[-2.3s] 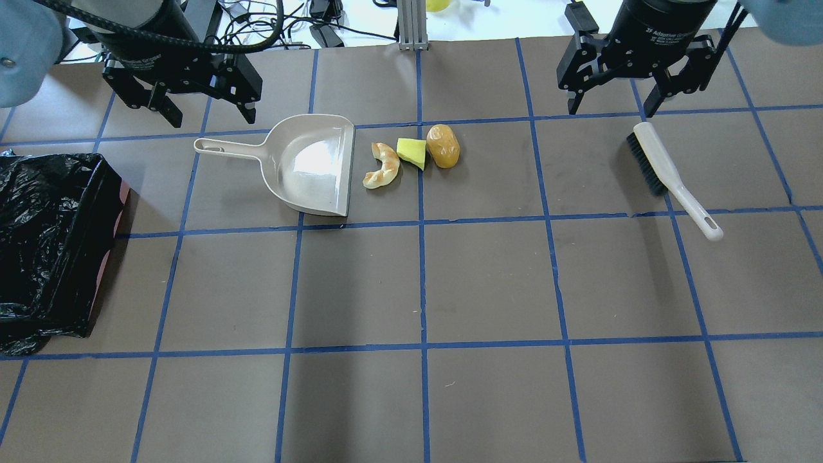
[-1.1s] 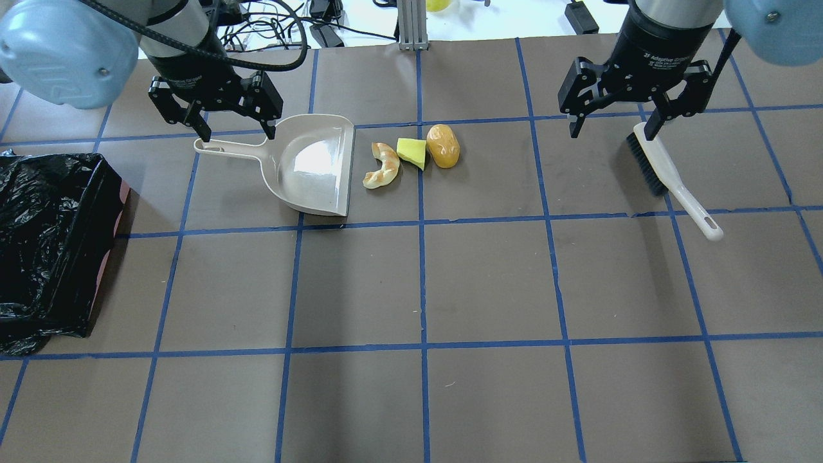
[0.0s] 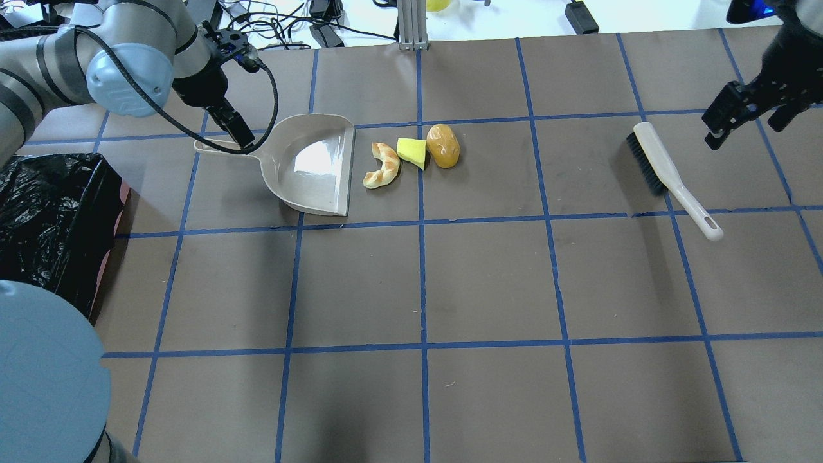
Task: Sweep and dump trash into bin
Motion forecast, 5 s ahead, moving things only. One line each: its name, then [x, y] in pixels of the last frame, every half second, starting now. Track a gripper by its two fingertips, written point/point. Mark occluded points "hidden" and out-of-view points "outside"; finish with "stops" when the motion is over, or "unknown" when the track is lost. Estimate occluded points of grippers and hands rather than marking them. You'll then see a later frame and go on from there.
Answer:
white hand brush with black bristles: [670, 176] [670, 176] [670, 176] [670, 176] [670, 176] [670, 176] [669, 176] [667, 176] [665, 176] [657, 167] [609, 148]
robot's left gripper: [224, 125]/[251, 152] [226, 113]/[233, 150] [226, 122]/[220, 160] [230, 133]/[223, 170] [232, 136]/[227, 172] [231, 146]/[230, 159] [232, 144]/[230, 158] [230, 145]/[228, 159] [227, 146]/[225, 160] [233, 146]/[230, 160] [234, 147]/[231, 160]
robot's right gripper: [710, 146]/[770, 130] [720, 175]/[772, 157] [700, 190]/[746, 175] [685, 202]/[727, 188] [679, 212]/[721, 199] [675, 223]/[714, 211] [675, 227]/[710, 217] [679, 226]/[705, 219] [686, 222]/[698, 219] [684, 212]/[696, 210] [624, 192]/[638, 190]

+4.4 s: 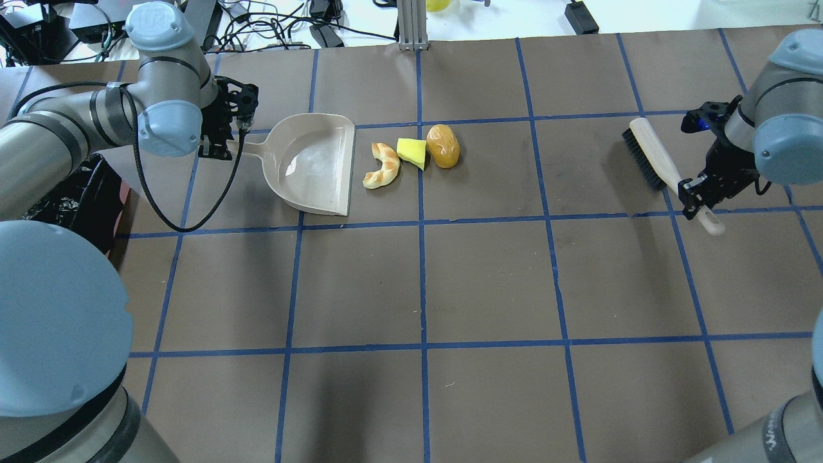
white hand brush with black bristles: [667, 171] [619, 152] [563, 152] [517, 163] [485, 168] [458, 170] [428, 173] [389, 174] [360, 178] [334, 180] [319, 175]
toy croissant: [383, 166] [383, 166] [383, 166] [383, 166] [381, 167] [378, 168] [374, 170] [366, 174] hidden hidden hidden
yellow sponge piece: [411, 152] [411, 152] [411, 152] [411, 152] [406, 151] [398, 149] [382, 146] [343, 140] [325, 142] [306, 145] [296, 147]
golden toy potato: [442, 145] [442, 145] [442, 145] [442, 145] [436, 145] [426, 145] [410, 144] [374, 139] hidden hidden hidden
robot's right gripper: [686, 217]/[698, 214] [641, 193]/[655, 191] [568, 196]/[581, 194] [515, 209]/[528, 209] [486, 210]/[500, 209] [460, 215]/[473, 214] [425, 216]/[438, 216] [388, 217]/[400, 218] [355, 221]/[367, 223] [330, 225]/[343, 227] [308, 219]/[321, 222]

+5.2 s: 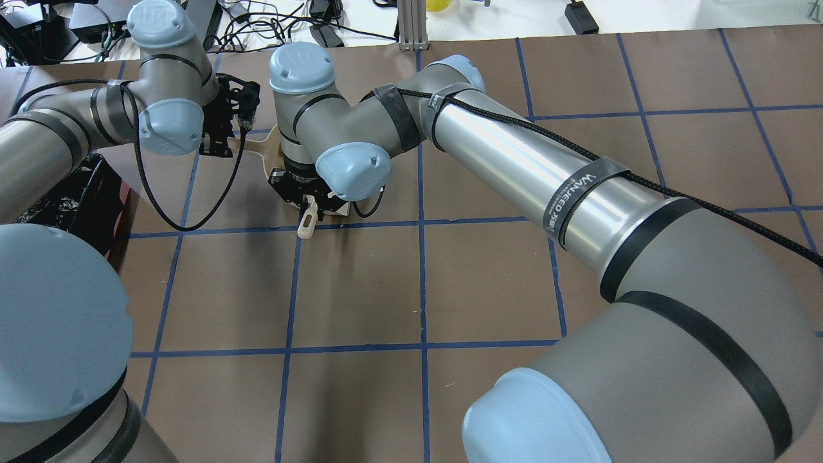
beige dustpan: [298, 162] [295, 160] [297, 147] [280, 119] [224, 103] [128, 116] [45, 145] [0, 170] hidden hidden hidden
white hand brush with black bristles: [316, 172] [326, 158] [388, 124] [510, 107] [602, 111] [641, 122] [649, 129] [650, 132] [656, 136] [657, 142] [656, 148]
toy croissant: hidden hidden [315, 153] [299, 130] [243, 116] [147, 130] hidden hidden hidden hidden [50, 249]
yellow sponge piece: hidden [292, 148] [296, 138] [280, 117] [225, 101] [131, 113] hidden hidden hidden hidden [64, 203]
golden toy potato: hidden hidden [325, 113] [306, 86] [252, 65] [160, 75] [67, 108] [0, 143] hidden hidden [65, 230]
robot's left gripper: [232, 144]/[230, 157] [231, 143]/[229, 157] [233, 140]/[231, 154] [217, 130]/[217, 144] [168, 114]/[167, 130] [62, 125]/[58, 142] outside outside outside outside outside
robot's right gripper: [307, 215]/[320, 219] [319, 207]/[333, 210] [379, 185]/[394, 187] [503, 155]/[519, 156] [622, 159]/[637, 157] [645, 170]/[660, 168] [655, 175]/[670, 174] [655, 177]/[669, 176] [659, 180]/[673, 180] [663, 188]/[677, 188] [661, 191]/[675, 191]

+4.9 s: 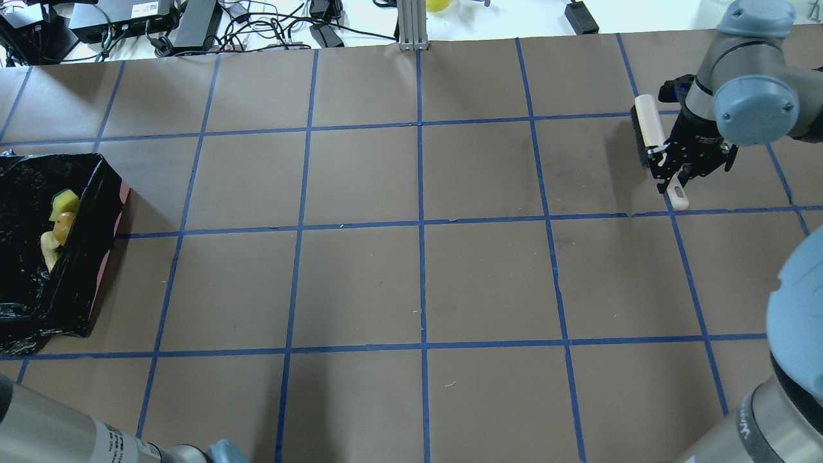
beige dustpan: hidden hidden [7, 126] [108, 119] [201, 129] [256, 146] [280, 159] [284, 162] [286, 162] stops
toy croissant: [50, 248] [49, 257] [49, 265] [49, 265] [49, 265] hidden hidden hidden hidden hidden hidden
golden toy potato: [66, 229] [61, 241] [57, 252] [57, 252] [57, 252] [57, 252] [57, 252] hidden hidden hidden hidden
robot's left gripper: outside outside outside [26, 80]/[17, 97] [128, 116]/[124, 130] [190, 138]/[187, 152] [214, 151]/[211, 165] [219, 155]/[217, 168] [222, 156]/[220, 169] stops
robot's right gripper: [661, 191]/[675, 191] [659, 193]/[673, 192] [659, 193]/[673, 193] [659, 195]/[673, 194] [659, 196]/[673, 195] [658, 197]/[672, 196] [658, 197]/[673, 197] [654, 196]/[677, 196] [653, 181]/[694, 180] [674, 143]/[731, 140] [638, 110]/[704, 104]

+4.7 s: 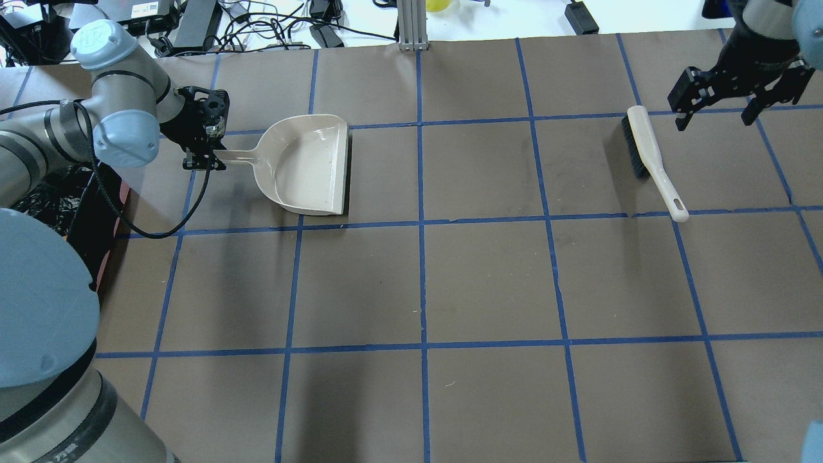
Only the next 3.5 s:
robot's left gripper: [226, 156]/[224, 170] [227, 152]/[224, 174] [216, 136]/[215, 173] [183, 132]/[190, 171] [146, 141]/[171, 178] [124, 169]/[177, 179] [157, 167]/[225, 165] [162, 158]/[230, 155]
robot's right gripper: [678, 128]/[740, 123] [617, 110]/[683, 103] [600, 107]/[667, 102] [587, 114]/[652, 111] [576, 119]/[642, 114] [573, 120]/[639, 115] [574, 127]/[639, 122] [574, 136]/[640, 130]

